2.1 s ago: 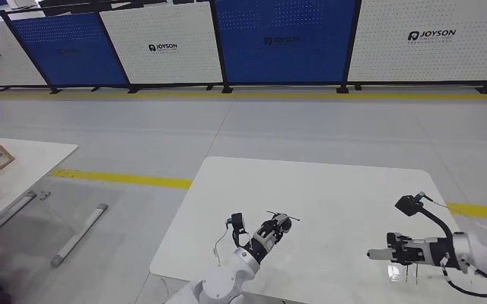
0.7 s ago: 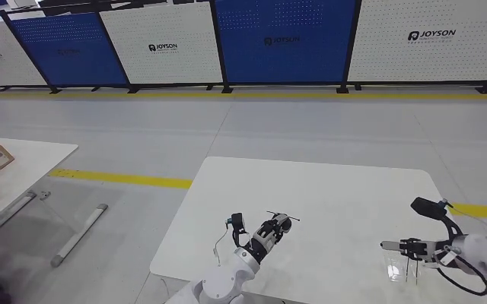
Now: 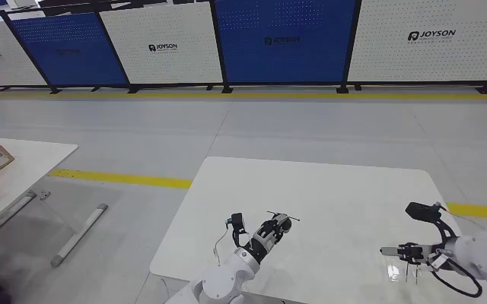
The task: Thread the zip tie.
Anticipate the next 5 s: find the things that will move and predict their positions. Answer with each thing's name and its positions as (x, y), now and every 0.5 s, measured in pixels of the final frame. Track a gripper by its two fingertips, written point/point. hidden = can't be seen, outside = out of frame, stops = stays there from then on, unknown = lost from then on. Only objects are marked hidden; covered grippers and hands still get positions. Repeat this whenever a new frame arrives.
black zip tie: (408, 264) (408, 264) (408, 264) (408, 264) (408, 264) (408, 264) (408, 264) (409, 264) (412, 262) (419, 261) (420, 249)
robot's right gripper: (381, 251)/(427, 261) (384, 247)/(429, 260) (397, 256)/(415, 262) (400, 260)/(417, 265) (396, 259)/(411, 264) (396, 259)/(412, 263) (396, 259)/(409, 263) (403, 261)/(403, 261) (408, 259)/(409, 259) (418, 260)/(418, 260) (418, 245)/(419, 245)

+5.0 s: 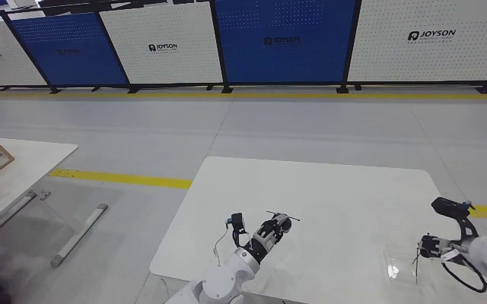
black zip tie: (283, 216) (283, 216) (283, 216) (283, 216) (283, 216) (283, 216) (283, 216) (283, 216) (285, 216) (292, 223) (289, 226)
black zip tie: (420, 249) (416, 240) (411, 232) (407, 223) (392, 217) (378, 219) (364, 217) (358, 214) stops
robot's left gripper: (286, 213)/(286, 213) (286, 213)/(286, 213) (286, 213)/(286, 213) (286, 213)/(286, 213) (286, 213)/(286, 213) (286, 213)/(286, 213) (286, 213)/(286, 213) (286, 213)/(286, 213) (286, 213)/(286, 213) (299, 227)/(299, 227) (300, 228)/(300, 228)
robot's right gripper: (418, 245)/(419, 245) (418, 241)/(419, 242) (405, 218)/(405, 218) (404, 216)/(404, 217) (381, 212)/(381, 212) (377, 213)/(377, 213) (362, 210)/(362, 210) (358, 206)/(358, 206) stops

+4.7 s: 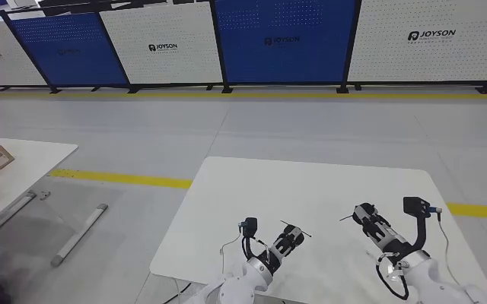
black zip tie: (296, 228) (285, 225) (279, 221) stops
black zip tie: (357, 214) (357, 214) (362, 212) (350, 221) (358, 223) (368, 222) (373, 216) (368, 215) (364, 212) (363, 211) (364, 220)
robot's left gripper: (300, 227)/(300, 227) (290, 223)/(290, 223) (281, 220)/(281, 219) stops
robot's right gripper: (354, 206)/(355, 206) (354, 206)/(355, 206) (358, 203)/(358, 203) (342, 217)/(343, 218) (362, 209)/(362, 209) (365, 215)/(365, 215) (376, 209)/(376, 209) (364, 208)/(364, 208) (363, 203)/(363, 203) (364, 201)/(363, 201) (367, 213)/(367, 213)

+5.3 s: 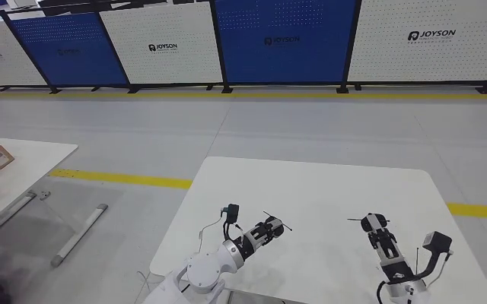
black zip tie: (278, 220) (285, 215) (284, 210) (287, 208) (290, 211) stops
black zip tie: (368, 220) (359, 231) (355, 229) (341, 226) (331, 224) (330, 224) (327, 224) (326, 224) (323, 224) stops
robot's left gripper: (281, 220)/(281, 219) (289, 214)/(289, 214) (288, 209)/(288, 208) (290, 206)/(290, 206) (294, 209)/(294, 209) (295, 212)/(296, 212) stops
robot's right gripper: (368, 213)/(368, 213) (358, 224)/(358, 224) (354, 222)/(354, 222) (343, 220)/(343, 220) (330, 216)/(330, 216) (330, 216)/(330, 216) (328, 219)/(329, 219) (325, 218)/(325, 218) (325, 216)/(325, 216) (322, 216)/(322, 216) (320, 215)/(320, 215)

